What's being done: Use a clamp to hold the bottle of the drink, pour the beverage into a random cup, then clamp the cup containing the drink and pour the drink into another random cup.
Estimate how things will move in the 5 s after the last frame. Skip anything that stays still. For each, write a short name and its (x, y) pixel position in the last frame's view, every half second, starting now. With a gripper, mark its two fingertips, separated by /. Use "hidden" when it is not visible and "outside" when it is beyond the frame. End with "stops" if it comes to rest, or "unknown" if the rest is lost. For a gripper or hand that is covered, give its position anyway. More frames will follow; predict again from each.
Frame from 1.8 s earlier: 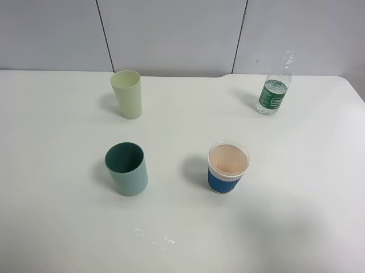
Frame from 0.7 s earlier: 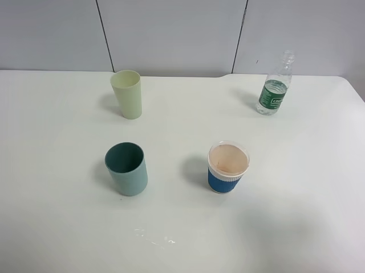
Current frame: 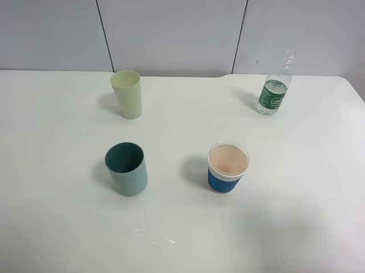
black robot gripper: outside outside outside outside outside outside (354, 88)/(364, 81) (322, 102)/(359, 91) (299, 107)/(341, 95) (281, 110)/(322, 100) (268, 113)/(307, 106)

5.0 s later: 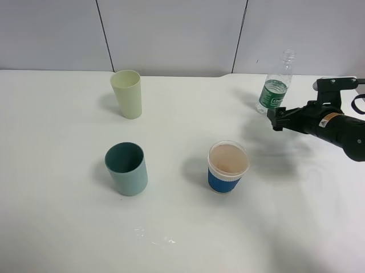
clear bottle with green label: (275, 85) (275, 85) (275, 85) (272, 84) (270, 81) (257, 69) (227, 61) (195, 61) (168, 65) (158, 74) (155, 79)
black robot gripper: (269, 113)/(308, 106) (258, 106)/(297, 100) (248, 98)/(285, 93) (250, 92)/(280, 90) (254, 91)/(279, 90) (241, 82)/(266, 78) (211, 77)/(237, 69) (180, 80)/(207, 69) (156, 86)/(180, 68) (151, 94)/(172, 69) (148, 97)/(168, 70)

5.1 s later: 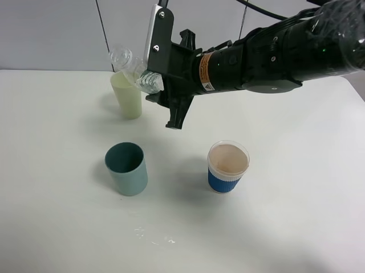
clear bottle with green label: (154, 80) (155, 85) (154, 95) (159, 98) (166, 96) (154, 93) stops
black robot gripper: (147, 98)/(167, 71) (151, 102)/(166, 74) (153, 112)/(161, 81) (161, 115)/(160, 82) (173, 111)/(167, 77) (163, 110)/(154, 75) (167, 108)/(150, 74) (169, 107)/(149, 73) stops

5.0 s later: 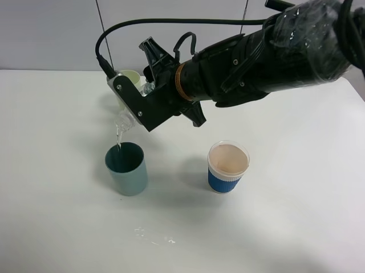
clear bottle with green label: (156, 92) (157, 91) (157, 90) (157, 90) (158, 89) (158, 88) (158, 87) (159, 87) (159, 87) (159, 87) (152, 81)
black robot gripper: (170, 104)/(147, 73) (171, 102)/(146, 72) (171, 102)/(145, 72) (171, 100)/(144, 71) (172, 99)/(143, 71) (172, 97)/(141, 71) (172, 96)/(140, 71) (172, 96)/(140, 71) (172, 95)/(139, 71) (172, 95)/(140, 71) (154, 100)/(158, 66)

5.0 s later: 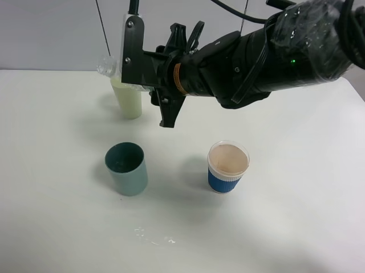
clear bottle with green label: (151, 80) (166, 72) (193, 60) (216, 56) (242, 64) (259, 71) (260, 92) (260, 99) stops
black robot gripper: (152, 101)/(160, 66) (158, 91)/(180, 65) (180, 80)/(206, 63) (200, 75)/(228, 65) (223, 82)/(253, 74) (238, 85)/(269, 79) (241, 102)/(270, 98) (242, 107)/(270, 104) (235, 108)/(275, 101) (236, 87)/(278, 78) (257, 49)/(300, 36)

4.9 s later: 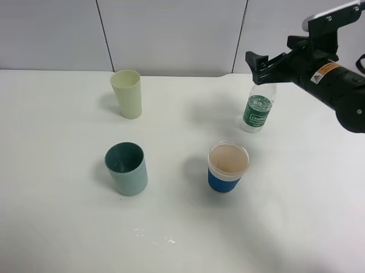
black robot gripper: (248, 55)/(290, 40) (304, 23)/(349, 17) outside outside outside outside outside outside outside outside outside

